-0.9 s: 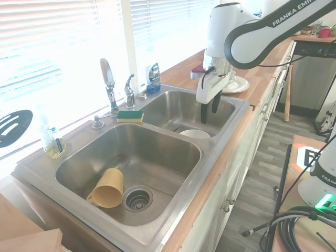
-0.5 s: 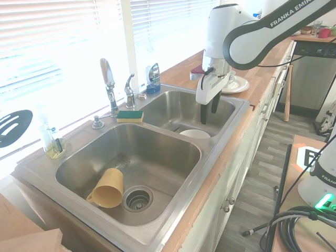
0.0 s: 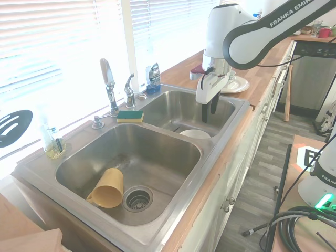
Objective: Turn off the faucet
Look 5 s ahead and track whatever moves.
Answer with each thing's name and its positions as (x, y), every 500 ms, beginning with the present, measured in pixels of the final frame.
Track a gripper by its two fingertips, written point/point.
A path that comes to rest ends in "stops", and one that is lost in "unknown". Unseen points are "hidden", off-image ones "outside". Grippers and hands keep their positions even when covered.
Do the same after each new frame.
robot gripper: (204, 122)/(213, 114) (199, 115)/(203, 110) (189, 106)/(191, 105) (165, 91)/(167, 90) (141, 76)/(143, 75) (129, 75)/(131, 74) (129, 81)/(131, 80) (133, 85)/(135, 84) (149, 92)/(151, 91) (172, 107)/(173, 106) (196, 116)/(198, 115)

